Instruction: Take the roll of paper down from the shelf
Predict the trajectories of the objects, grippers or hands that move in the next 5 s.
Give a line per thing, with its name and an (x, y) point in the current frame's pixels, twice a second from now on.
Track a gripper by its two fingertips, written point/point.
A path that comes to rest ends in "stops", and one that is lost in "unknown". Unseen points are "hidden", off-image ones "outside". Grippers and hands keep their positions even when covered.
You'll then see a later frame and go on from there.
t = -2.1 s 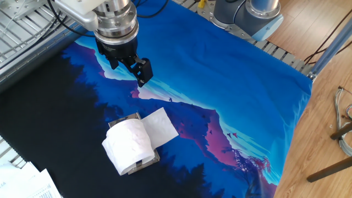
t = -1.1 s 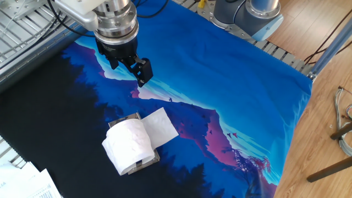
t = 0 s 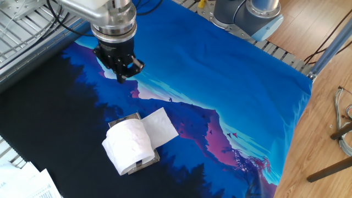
gripper: (124, 80)/(120, 79) (141, 82)/(107, 82) (145, 91)/(111, 101) (142, 97)/(111, 109) (142, 104)/(110, 115) (136, 109)/(103, 119) (139, 111)/(106, 122) (141, 110)/(110, 124) (146, 119)/(116, 133) (138, 123)/(108, 139) (135, 126)/(106, 142)

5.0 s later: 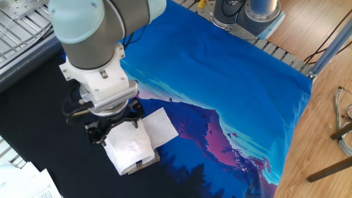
white toilet paper roll: (131, 144) (131, 144) (131, 144) (130, 146) (130, 146) (132, 146) (130, 143) (128, 137) (126, 129) (120, 119) (111, 107)
gripper: (136, 126)/(107, 142) (142, 123)/(114, 138) (138, 125)/(110, 141) (138, 128)/(110, 143) (142, 129)/(113, 144) (139, 132)/(120, 142) (136, 127)/(116, 138) (136, 120)/(116, 131) (133, 111)/(112, 123) (124, 100)/(104, 112) (117, 90)/(97, 104)

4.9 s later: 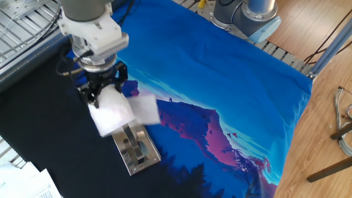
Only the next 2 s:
white toilet paper roll: (113, 109) (106, 100) (98, 101) stops
gripper: (118, 92)/(98, 106) (116, 82)/(91, 98) (115, 85)/(100, 94) (113, 82)/(103, 86) (98, 86)/(97, 86)

